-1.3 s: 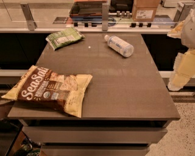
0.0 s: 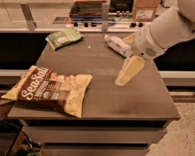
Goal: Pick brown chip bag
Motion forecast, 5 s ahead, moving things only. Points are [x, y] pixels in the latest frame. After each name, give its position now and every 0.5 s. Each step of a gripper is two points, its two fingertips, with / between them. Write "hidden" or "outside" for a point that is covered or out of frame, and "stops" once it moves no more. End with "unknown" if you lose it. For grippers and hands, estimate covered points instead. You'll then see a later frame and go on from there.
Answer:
brown chip bag: [50, 90] [50, 90] [50, 90] [50, 90] [50, 90] [50, 90] [50, 90] [49, 89] [48, 88] [47, 87] [47, 87]
robot gripper: [119, 83]/[123, 41] [91, 90]/[101, 49] [78, 95]/[90, 54] [66, 104]/[78, 62] [53, 110]/[66, 68] [43, 108]/[56, 69] [39, 105]/[52, 71] [41, 101]/[50, 77] [41, 97]/[49, 80] [41, 95]/[48, 80] [41, 94]/[48, 80]

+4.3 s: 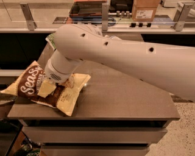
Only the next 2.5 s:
brown chip bag: [48, 87] [47, 87] [50, 83] [53, 75] [55, 65] [56, 60]
robot gripper: [41, 95]/[48, 80] [41, 94]/[48, 80] [44, 89]/[51, 75] [48, 79]/[55, 66] [51, 69]/[58, 54] [53, 64]/[59, 49]

